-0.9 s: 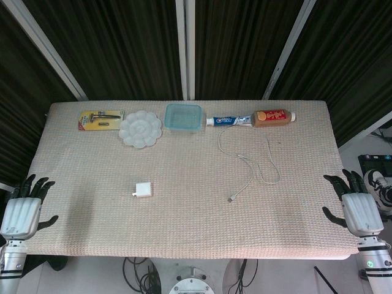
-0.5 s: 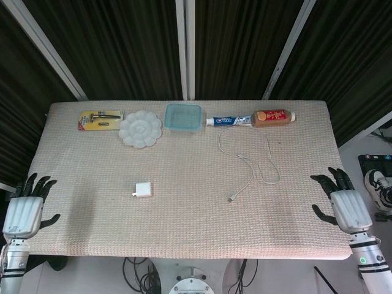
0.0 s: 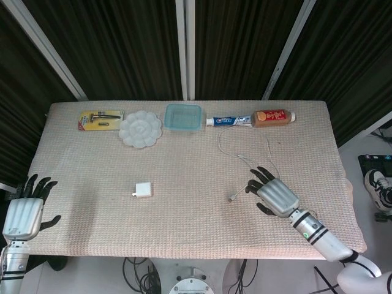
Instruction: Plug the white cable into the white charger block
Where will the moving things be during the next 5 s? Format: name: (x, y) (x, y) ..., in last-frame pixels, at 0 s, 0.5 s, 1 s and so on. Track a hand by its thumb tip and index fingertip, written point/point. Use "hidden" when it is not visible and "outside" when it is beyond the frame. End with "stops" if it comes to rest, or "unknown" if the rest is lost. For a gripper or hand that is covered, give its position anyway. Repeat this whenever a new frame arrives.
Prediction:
white charger block: (143, 190) (143, 190) (143, 190) (143, 190) (143, 190) (143, 190) (143, 190) (143, 190) (143, 190) (145, 189) (154, 184)
white cable: (250, 160) (250, 160) (250, 160) (250, 160) (251, 159) (252, 158) stops
left robot hand: (61, 216)/(57, 182) (61, 216)/(57, 181) (62, 214)/(59, 181) (62, 214)/(58, 181) (72, 211)/(72, 178) (99, 208)/(107, 176) (133, 204)/(143, 177) (145, 200)/(146, 179) (144, 198)/(143, 180) (147, 197)/(145, 181) (155, 193)/(153, 176)
right robot hand: (257, 204)/(246, 191) (238, 201)/(228, 192) (235, 201)/(229, 195) (235, 201)/(229, 195) (237, 196)/(232, 191) (242, 189)/(239, 185) (254, 179)/(251, 174) (260, 177)/(257, 172) (260, 179)/(258, 174) (261, 179)/(259, 174) (247, 180)/(245, 176)

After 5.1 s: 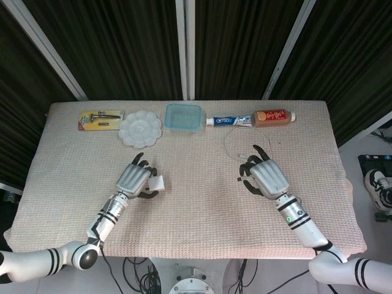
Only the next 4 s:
white charger block: (156, 183) (164, 176) (167, 172) (171, 170) (172, 169) (172, 169) (172, 169) (167, 170) (154, 172)
white cable: (254, 156) (244, 155) (239, 153) (237, 153) (236, 153) (236, 153) (236, 153) (234, 153) (229, 154)
left robot hand: (157, 192)/(156, 175) (166, 184)/(163, 167) (170, 180)/(166, 163) (174, 179)/(169, 161) (175, 178)/(170, 160) (175, 178)/(170, 159) (175, 177)/(170, 159) (170, 178)/(166, 159) (153, 185)/(152, 162)
right robot hand: (244, 181)/(242, 176) (212, 178)/(210, 173) (194, 172)/(191, 167) (186, 169)/(184, 164) (184, 169)/(182, 164) (182, 170)/(180, 164) (182, 171)/(180, 164) (192, 173)/(189, 161) (222, 171)/(218, 153)

